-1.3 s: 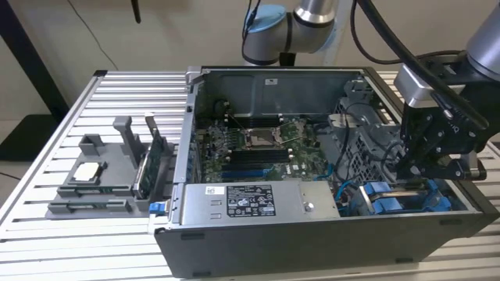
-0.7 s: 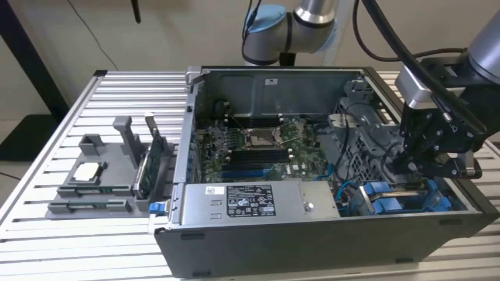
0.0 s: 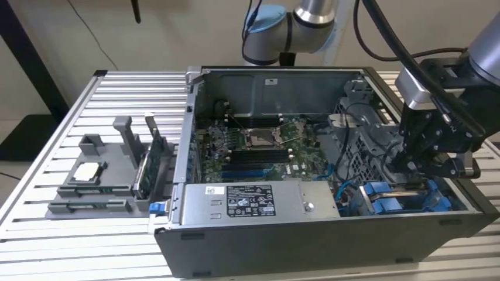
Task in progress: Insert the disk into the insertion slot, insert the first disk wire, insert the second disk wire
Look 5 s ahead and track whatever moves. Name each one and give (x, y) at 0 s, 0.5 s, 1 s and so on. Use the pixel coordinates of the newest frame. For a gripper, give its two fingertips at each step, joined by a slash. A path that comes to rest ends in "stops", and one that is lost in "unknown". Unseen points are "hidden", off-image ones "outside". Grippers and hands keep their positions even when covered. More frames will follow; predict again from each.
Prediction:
gripper: (399, 165)/(401, 169) (399, 168)/(401, 172) (401, 170)/(403, 174) (403, 172)/(404, 175) (404, 173)/(405, 177) (404, 175)/(406, 178) (404, 176)/(406, 180) (403, 177)/(405, 181) (403, 179)/(404, 182) (407, 169)/(411, 177) (411, 163)/(415, 171)

